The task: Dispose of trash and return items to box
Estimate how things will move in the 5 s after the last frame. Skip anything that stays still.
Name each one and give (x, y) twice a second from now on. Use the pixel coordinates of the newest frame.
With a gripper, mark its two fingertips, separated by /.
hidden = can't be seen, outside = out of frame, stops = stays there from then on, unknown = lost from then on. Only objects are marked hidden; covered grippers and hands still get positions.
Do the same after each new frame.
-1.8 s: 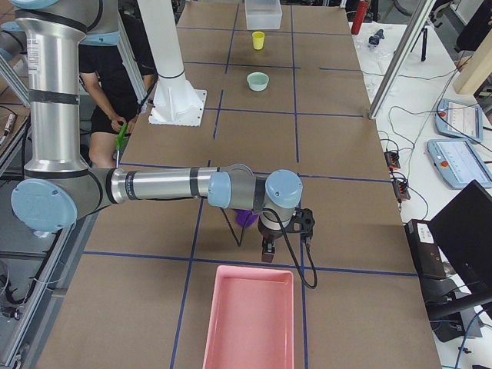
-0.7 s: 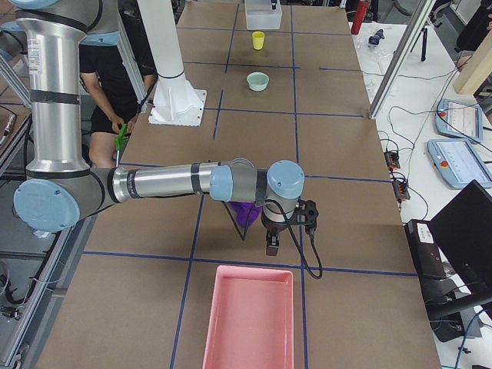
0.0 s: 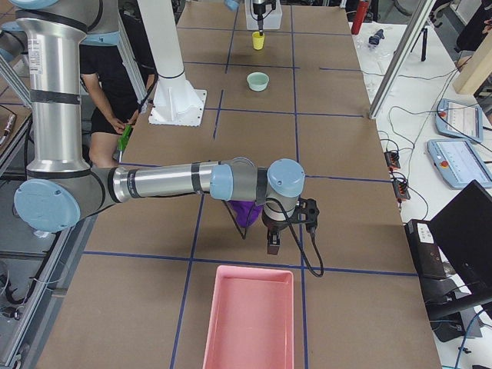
purple cloth: (248, 207) (248, 207) (248, 207) (248, 207) (248, 207) (248, 207) (248, 207) (248, 206) (252, 202) (266, 192) (274, 189)
yellow cup: (258, 40) (258, 40) (265, 30) (273, 19) (281, 7) hidden hidden hidden hidden hidden hidden
robot's left gripper: (260, 32)/(260, 38) (257, 38)/(257, 42) (258, 40)/(258, 40) (262, 32)/(262, 32) (281, 5)/(281, 6) outside outside outside outside outside outside
robot's right gripper: (272, 223)/(271, 249) (272, 220)/(271, 247) (274, 215)/(275, 241) (275, 211)/(275, 237) (267, 202)/(268, 225) (253, 194)/(255, 214) (243, 191)/(245, 210) (241, 195)/(242, 210) (243, 201)/(243, 203) (252, 187)/(252, 189) (273, 184)/(273, 186)

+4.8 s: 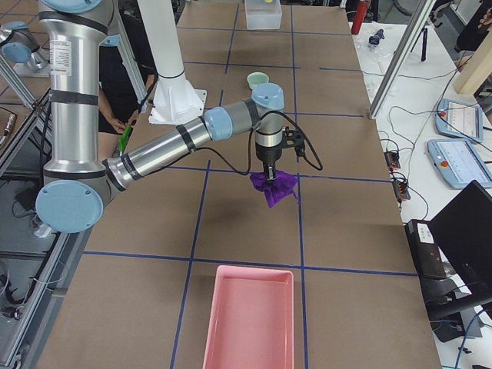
purple cloth: (274, 186) (274, 192) (274, 199) (275, 203) (274, 218) (271, 249) (266, 279) (255, 311) (248, 331) stops
robot's left gripper: outside (264, 4)/(264, 4) (263, 11)/(263, 12) (265, 13)/(263, 15) (271, 6)/(266, 12) outside outside/(283, 0) (282, 8)/(281, 13) (275, 27)/(275, 32) (264, 52)/(265, 57) (257, 69)/(259, 76)
robot's right gripper: (267, 183)/(268, 185) (273, 188)/(274, 191) (270, 196)/(270, 198) (269, 198)/(270, 201) (269, 203)/(270, 206) (267, 229)/(267, 232) (260, 296)/(261, 299) (244, 310)/(245, 327) (244, 291)/(246, 323) (257, 267)/(258, 298) (271, 228)/(270, 256)

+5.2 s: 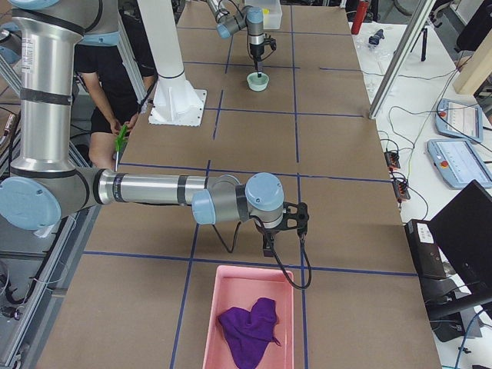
pale green bowl: (258, 81) (258, 81) (259, 77) (274, 58) (283, 39) (282, 22) (282, 5) (276, 3) (269, 7) (264, 10) (264, 10)
robot's left gripper: (256, 73)/(258, 80) (255, 78)/(257, 81) (256, 76)/(257, 76) (273, 54)/(273, 54) (288, 32)/(288, 32) (295, 7)/(295, 8) outside outside outside outside outside
robot's right gripper: (272, 221)/(271, 248) (273, 216)/(272, 243) (274, 217)/(272, 244) (281, 220)/(281, 246) (281, 220)/(283, 246) (276, 222)/(278, 248) stops

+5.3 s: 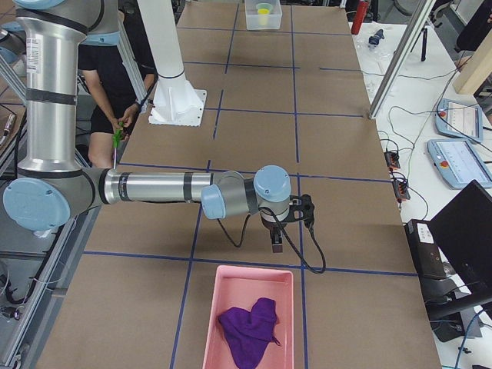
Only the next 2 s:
robot's right gripper: (275, 220)/(277, 247) (274, 221)/(276, 247) (272, 224)/(273, 250) (269, 225)/(269, 252) (269, 225)/(269, 252)

